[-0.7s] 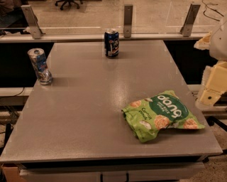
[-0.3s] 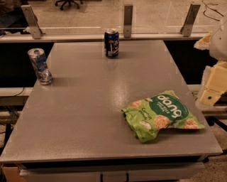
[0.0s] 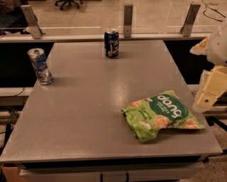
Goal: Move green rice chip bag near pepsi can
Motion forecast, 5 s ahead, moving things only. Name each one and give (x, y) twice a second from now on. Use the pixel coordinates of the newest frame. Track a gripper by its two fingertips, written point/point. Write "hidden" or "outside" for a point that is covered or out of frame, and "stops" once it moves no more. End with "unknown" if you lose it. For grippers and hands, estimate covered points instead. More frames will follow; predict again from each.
green rice chip bag: (160, 115) (160, 115) (160, 115) (160, 115) (160, 110) (163, 102) (165, 98) (163, 91) (159, 81) (153, 71) (146, 63)
robot gripper: (196, 109)/(190, 52) (189, 123)/(184, 70) (180, 129)/(176, 83) (171, 129)/(169, 93) (170, 115)/(170, 94) (173, 98)/(174, 89) (175, 92)/(176, 85) (172, 86)/(174, 80) (168, 78)/(170, 72) (162, 70)/(164, 64) (154, 62)/(156, 57)

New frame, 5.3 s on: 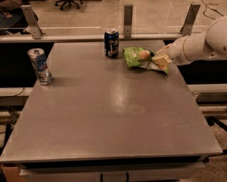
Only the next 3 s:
green rice chip bag: (145, 60) (144, 58) (141, 55) (139, 54) stops
robot gripper: (152, 59)/(155, 54) (151, 57)/(154, 52) (148, 54)/(150, 50) (143, 56)/(150, 45) (138, 64)/(156, 36) (146, 66)/(168, 28) (165, 65)/(184, 22)

